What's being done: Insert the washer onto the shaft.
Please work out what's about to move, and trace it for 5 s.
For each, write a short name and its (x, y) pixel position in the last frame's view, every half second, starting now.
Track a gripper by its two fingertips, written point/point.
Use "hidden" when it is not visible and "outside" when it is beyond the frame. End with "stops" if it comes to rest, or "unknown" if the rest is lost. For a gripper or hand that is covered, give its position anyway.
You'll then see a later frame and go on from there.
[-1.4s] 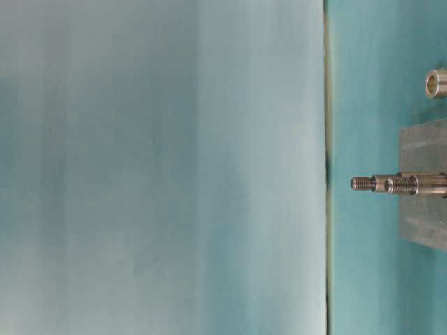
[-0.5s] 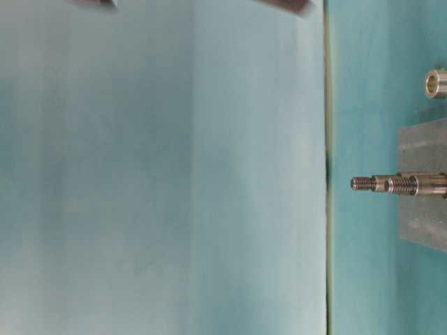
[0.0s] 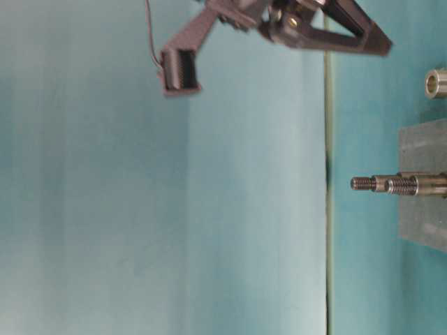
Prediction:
metal ring washer: (437, 84) (437, 84) (437, 84) (437, 84) (437, 84) (426, 90) (377, 134) (336, 172) (343, 179) (358, 183) (384, 183)
robot's left gripper: outside (327, 334)/outside (326, 334)/outside (330, 334)/outside outside outside outside outside outside outside outside
robot's right gripper: (383, 50)/(382, 50) (412, 84)/(376, 94) outside/(410, 94) outside/(415, 93) outside/(423, 92) (429, 90)/(412, 94) (353, 151)/(340, 151) (340, 177)/(328, 176) (343, 188)/(330, 187) (359, 187)/(345, 186) (371, 197)/(351, 193)

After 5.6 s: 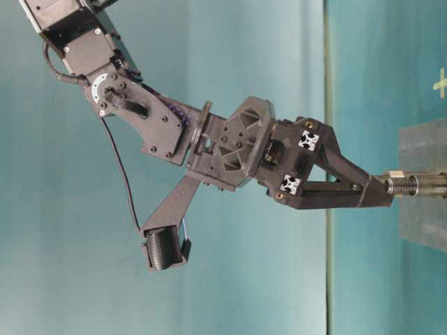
metal ring washer: hidden hidden hidden hidden hidden hidden hidden hidden hidden (406, 122) (391, 156)
robot's right gripper: (390, 206)/(363, 195) (389, 195)/(366, 184) (405, 188)/(379, 179) (414, 108)/(388, 108) outside/(432, 68) outside outside outside outside (370, 158)/(354, 160) (379, 177)/(362, 179)

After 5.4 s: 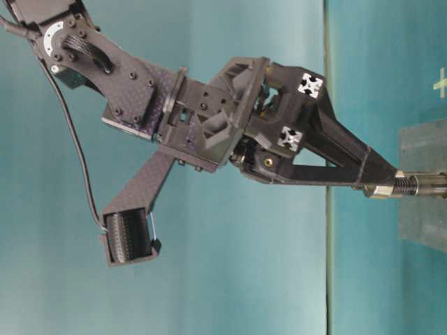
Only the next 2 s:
metal ring washer: (379, 183) (390, 184) (402, 185) (416, 186) (434, 186)
robot's right gripper: (388, 182)/(370, 183) (403, 183)/(383, 185) (436, 183)/(399, 186) outside/(408, 191) (435, 204)/(399, 203)

